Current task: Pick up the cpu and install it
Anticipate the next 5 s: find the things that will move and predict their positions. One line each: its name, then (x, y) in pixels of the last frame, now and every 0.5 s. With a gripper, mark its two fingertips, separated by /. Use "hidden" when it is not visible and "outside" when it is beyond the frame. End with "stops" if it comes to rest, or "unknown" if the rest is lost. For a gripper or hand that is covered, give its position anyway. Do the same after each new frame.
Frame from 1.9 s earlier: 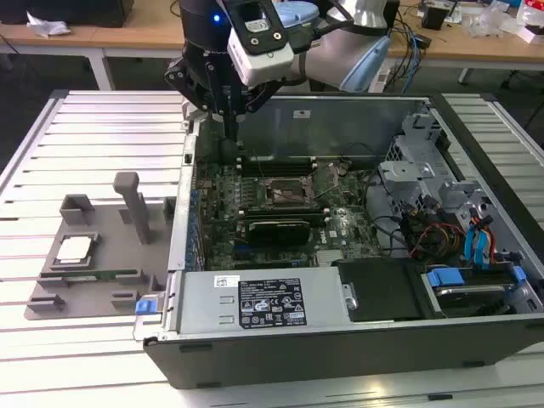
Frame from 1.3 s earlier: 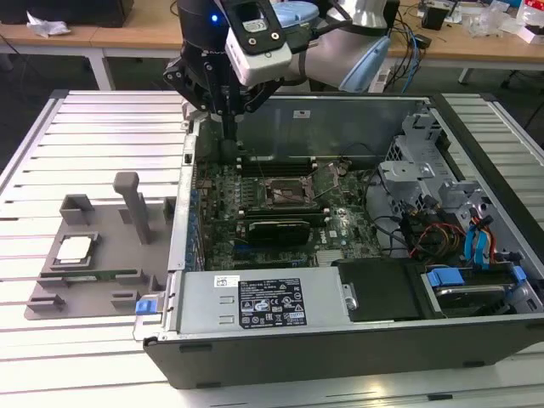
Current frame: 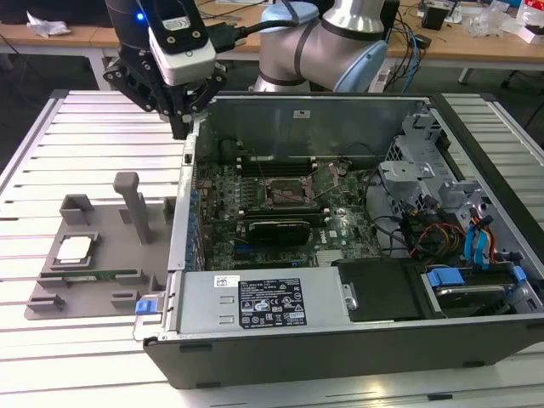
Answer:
gripper: (180, 142)/(180, 142) (165, 142)/(165, 142) (149, 142)/(149, 142) (133, 142)/(133, 142) (115, 142)/(115, 142) (98, 142)/(97, 142) (86, 142)/(85, 142) (73, 142)/(72, 142) (59, 142)/(58, 142) (46, 142)/(46, 142) (33, 142)/(32, 142)

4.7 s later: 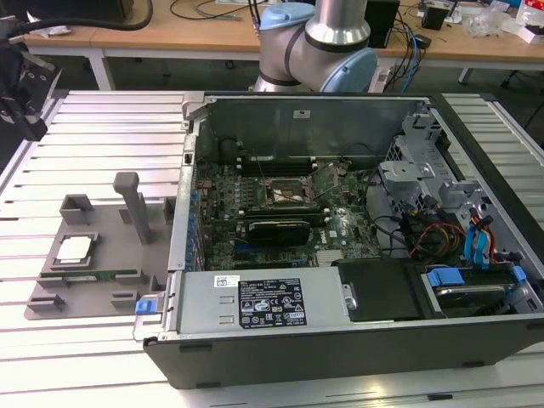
gripper: (39, 142)/(39, 142) (27, 143)/(27, 143) (12, 143)/(11, 143) (11, 145)/(10, 145) (15, 150)/(14, 150) (15, 160)/(15, 160) (14, 164)/(13, 164) (14, 164)/(13, 164) (14, 164)/(13, 164) (22, 164)/(5, 164) (38, 161)/outside

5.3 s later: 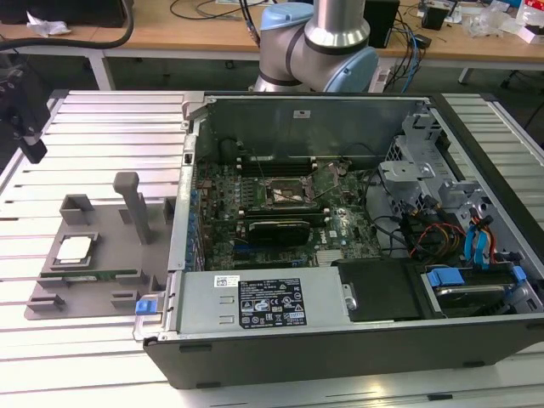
gripper: (37, 165)/outside (37, 164)/outside (37, 165)/outside (39, 167)/outside (41, 170)/outside (43, 172)/outside (44, 175)/outside (46, 177)/outside (47, 180)/outside (49, 182)/outside (51, 185)/outside

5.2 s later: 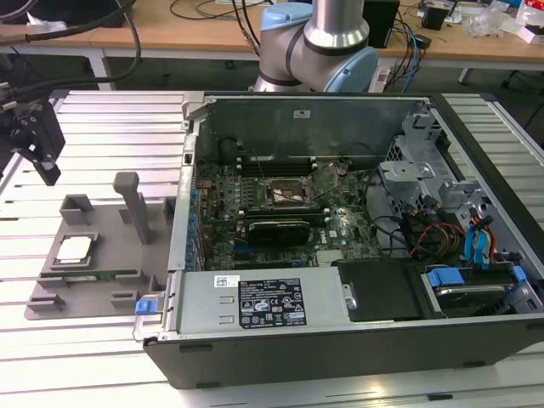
gripper: (51, 186)/outside (53, 189)/(1, 190) (55, 192)/(3, 193) (57, 194)/(5, 195) (58, 196)/(6, 197) (59, 198)/(8, 199) (61, 201)/(11, 202) (62, 203)/(12, 204) (64, 206)/(15, 207) (67, 210)/(18, 211) (70, 214)/(22, 216)

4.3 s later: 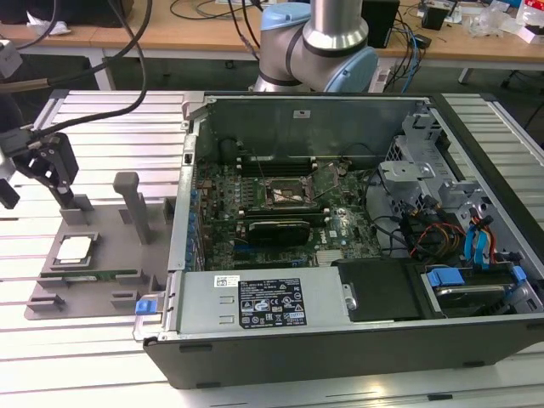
gripper: (66, 208)/(17, 209) (68, 212)/(20, 214) (71, 216)/(23, 217) (73, 219)/(25, 220) (74, 222)/(28, 223) (76, 224)/(30, 225) (77, 226)/(31, 227) (78, 227)/(33, 229) (80, 230)/(34, 231) (84, 237)/(40, 238) (85, 238)/(42, 240)

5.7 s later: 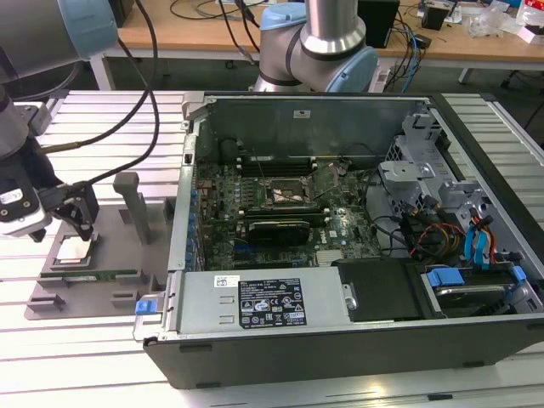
gripper: (87, 241)/(43, 242) (88, 242)/(45, 243) (89, 244)/(46, 245) (90, 246)/(47, 247) (91, 248)/(49, 249) (93, 250)/(51, 251) (94, 253)/(53, 254) (96, 256)/(56, 257) stops

